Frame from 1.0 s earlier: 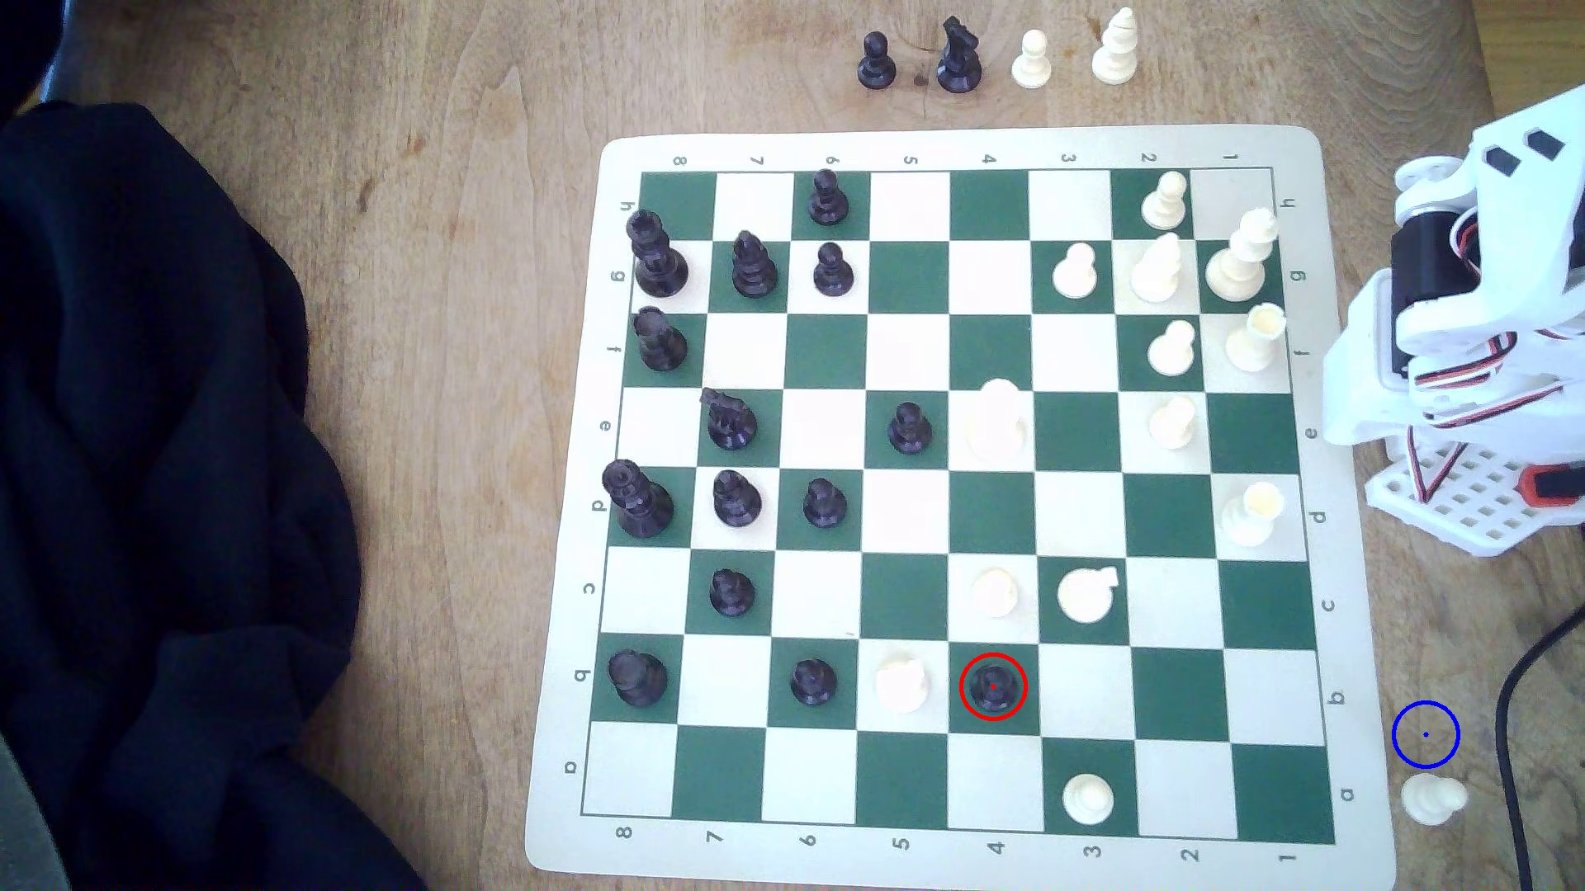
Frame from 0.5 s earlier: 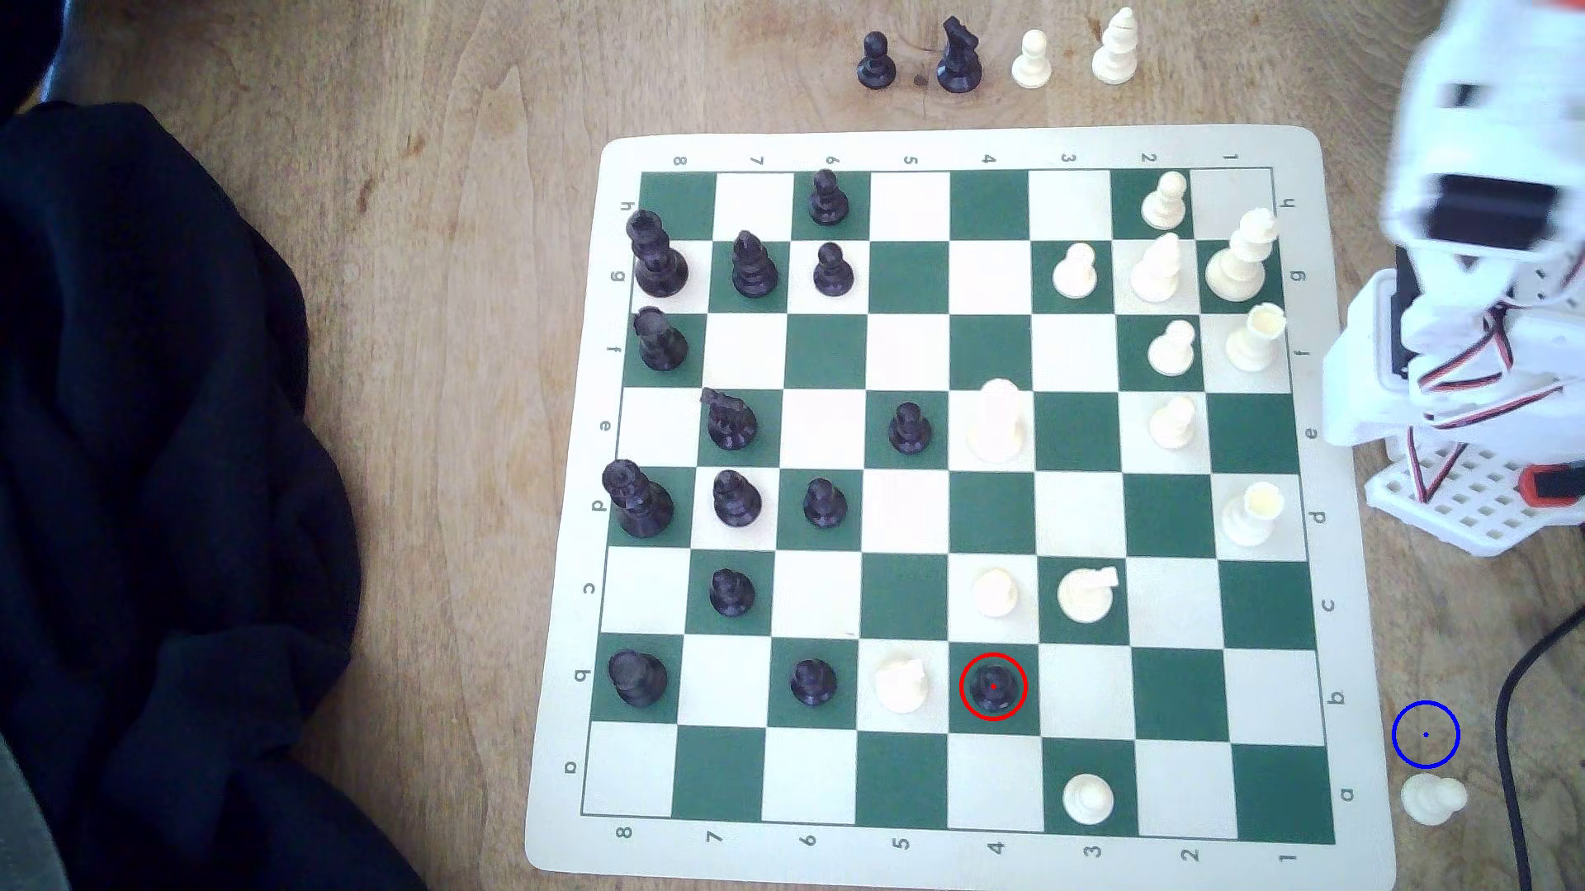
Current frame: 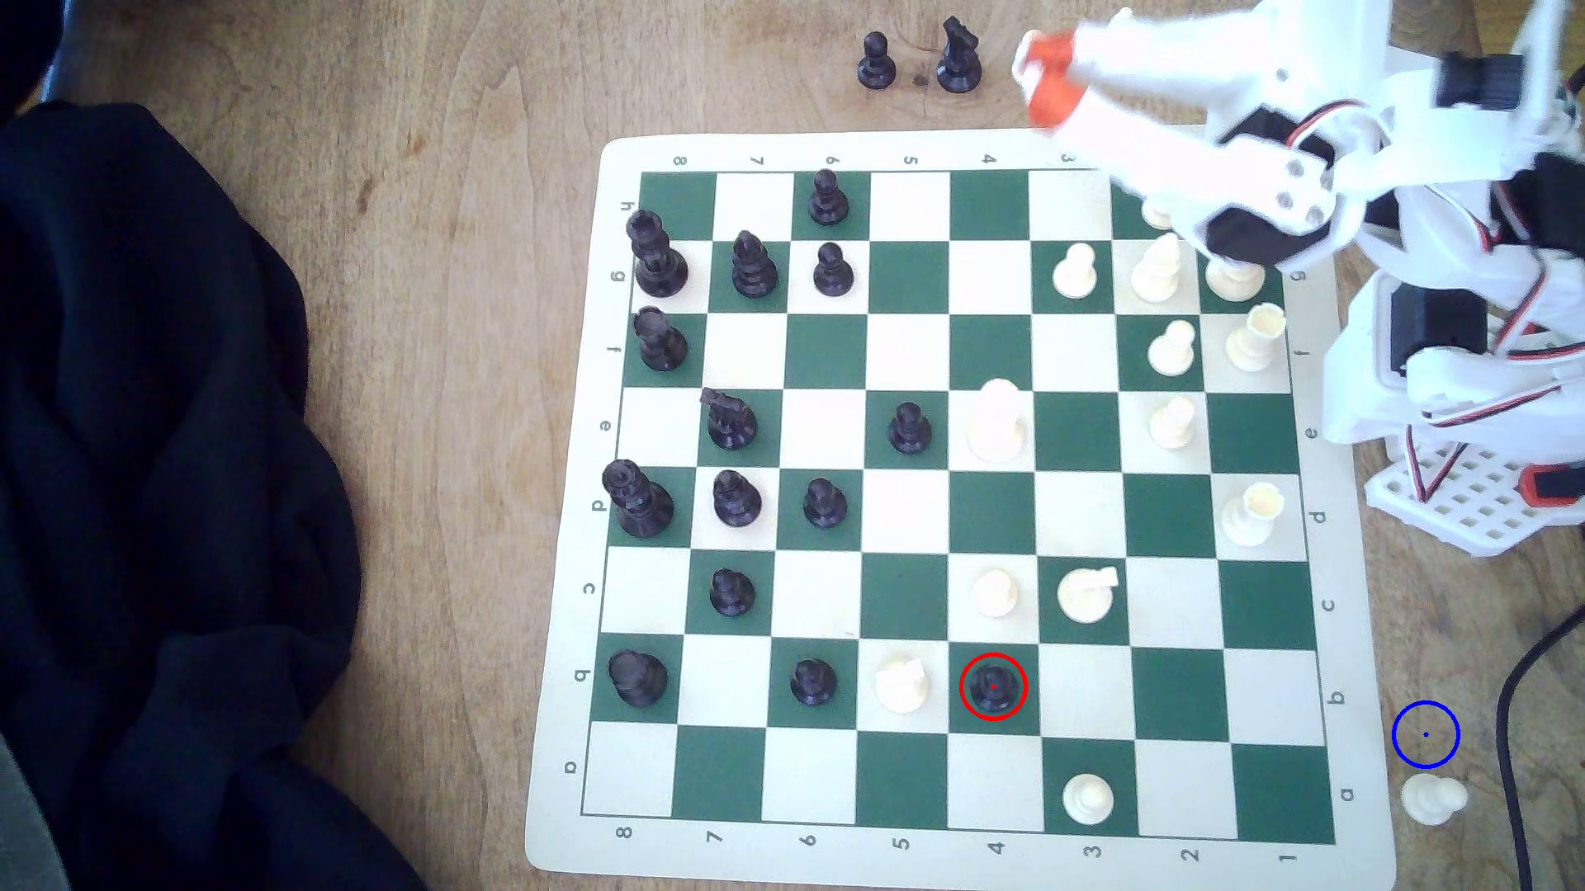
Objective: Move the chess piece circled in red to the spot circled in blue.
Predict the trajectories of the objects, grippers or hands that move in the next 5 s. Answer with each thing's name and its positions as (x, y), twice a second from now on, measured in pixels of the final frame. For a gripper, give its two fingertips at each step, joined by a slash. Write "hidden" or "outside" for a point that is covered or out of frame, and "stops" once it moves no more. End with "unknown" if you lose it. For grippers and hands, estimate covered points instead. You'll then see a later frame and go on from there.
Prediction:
black chess pawn: (993, 686) (993, 686) (993, 686) (993, 686) hidden hidden hidden hidden hidden (1342, 700) (1436, 718)
gripper: (1014, 122)/(1014, 122) (1064, 412)/(1081, 406) (1100, 579)/(1122, 558) (1035, 634)/(1059, 613) (1007, 679)/(1031, 658) (980, 697)/(1005, 675) (990, 704)/(1011, 685) (1004, 707)/(1014, 697) (1130, 676)/(1139, 664) (1379, 699)/(1380, 684) (1474, 706)/(1470, 690)

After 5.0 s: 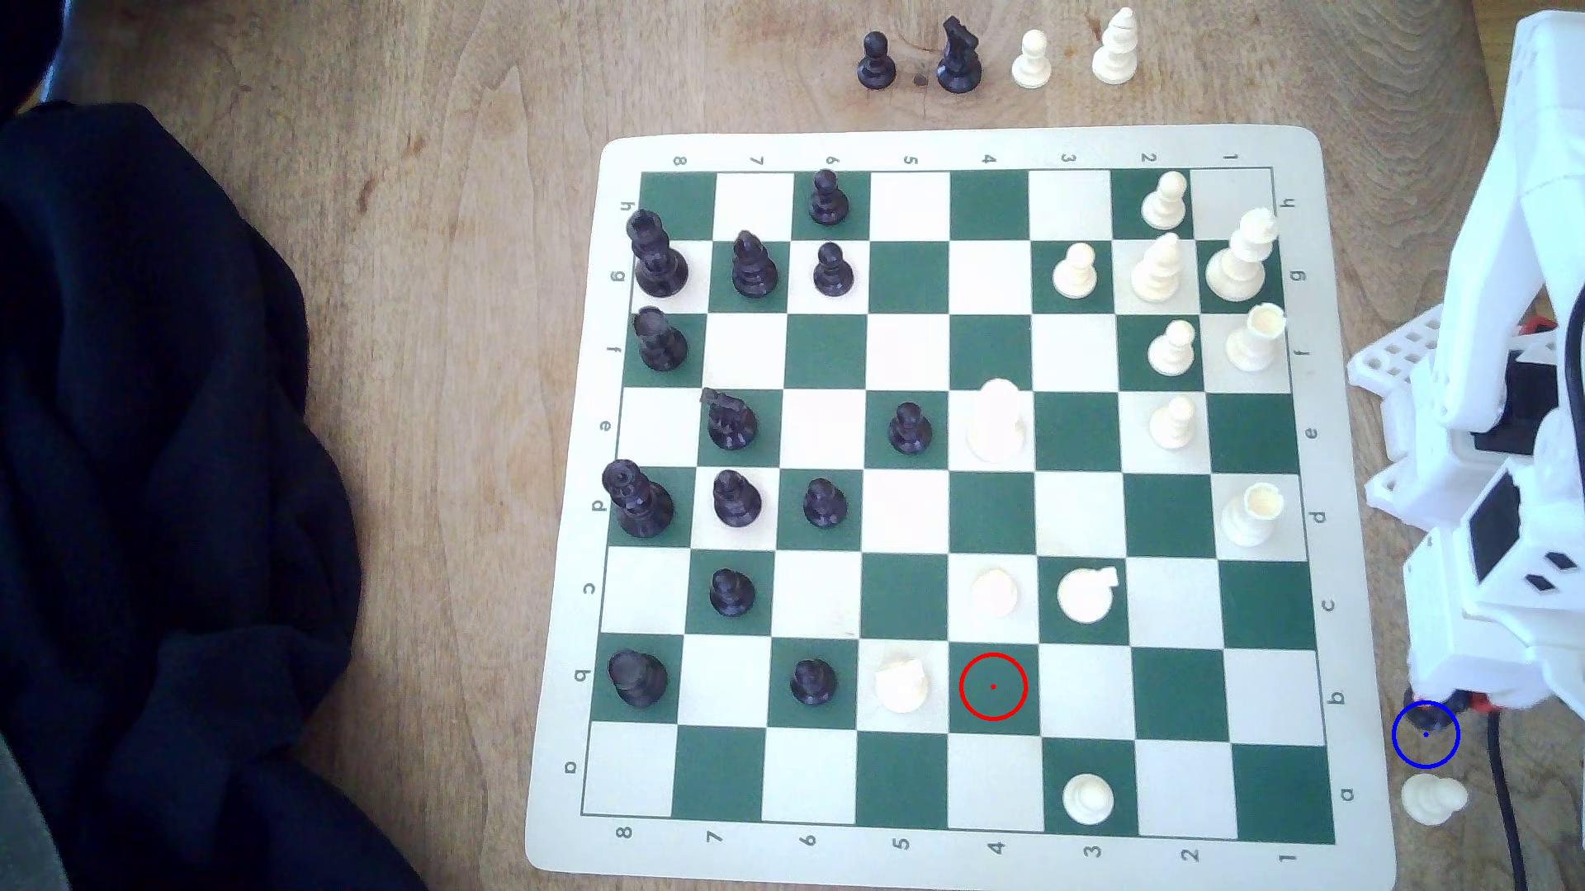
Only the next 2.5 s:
gripper: (1474, 706)/(1470, 690) (1477, 740)/(1472, 724) (1467, 735)/(1463, 719) (1477, 743)/(1472, 726) (1467, 752)/(1457, 709) (1426, 712)/(1420, 665)

